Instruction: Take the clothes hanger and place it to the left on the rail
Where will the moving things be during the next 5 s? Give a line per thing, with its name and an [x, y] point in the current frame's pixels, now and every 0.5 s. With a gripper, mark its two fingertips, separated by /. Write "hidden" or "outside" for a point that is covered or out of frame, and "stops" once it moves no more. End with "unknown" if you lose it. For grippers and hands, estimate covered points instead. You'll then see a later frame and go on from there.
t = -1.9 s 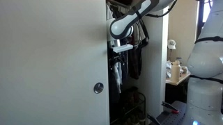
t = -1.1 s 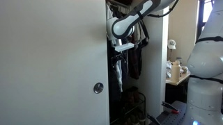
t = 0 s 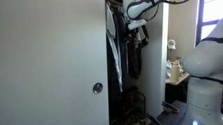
gripper: [135, 37]/[127, 41] [134, 31]/[127, 34] [129, 25]/[122, 26] [128, 20]/[121, 21] [129, 16]/[122, 17] [129, 13]/[122, 14] [128, 16]/[121, 16] [127, 19]/[119, 19] [124, 20]/[120, 21] [121, 21]/[121, 21] [121, 21]/[121, 21]

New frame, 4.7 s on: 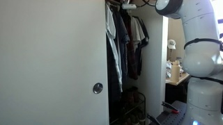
black clothes hanger: [123, 15] [123, 15] [122, 15] [122, 15] [122, 15] [123, 15] [124, 15] [125, 15] [127, 15] [128, 15] [129, 17]
gripper: [121, 21]/[121, 21] [121, 21]/[120, 21] [120, 20]/[119, 20] [119, 20]/[119, 20] [119, 20]/[119, 20] [120, 19]/[119, 19] [122, 18]/[122, 18] [126, 18]/[125, 18] [128, 17]/[127, 17] [129, 18]/[128, 18] [130, 19]/[129, 20]

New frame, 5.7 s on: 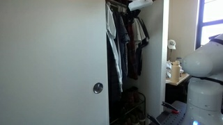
black clothes hanger: [129, 19] [129, 14] [128, 10] [126, 6] [122, 4] [118, 2] [115, 3] [114, 6] [113, 9] [113, 12] [112, 12]
gripper: [131, 23]/[130, 23] [131, 22]/[130, 22] [131, 14]/[130, 14] [131, 1]/[130, 1] outside outside [120, 2]/[119, 2] [118, 7]/[117, 7] [115, 13]/[114, 13] [113, 16]/[112, 15] [111, 16]/[111, 16]

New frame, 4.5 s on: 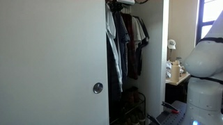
black clothes hanger: [113, 12] [112, 13] [111, 13] [111, 14] [110, 14] [110, 15] [110, 16] [110, 16] [110, 15] [111, 14] [111, 13]
gripper: [113, 16]/[112, 16] [111, 16]/[110, 16] [109, 18]/[108, 17] [107, 17]/[106, 16] [106, 18]/[106, 18] [105, 20]/[105, 20] [105, 20]/[105, 20] [106, 21]/[105, 21] [106, 21]/[105, 21] [109, 22]/[104, 22] [112, 18]/[104, 17]

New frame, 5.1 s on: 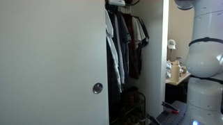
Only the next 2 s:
gripper: [112, 16]/[104, 16] [113, 7]/[104, 6] outside outside outside

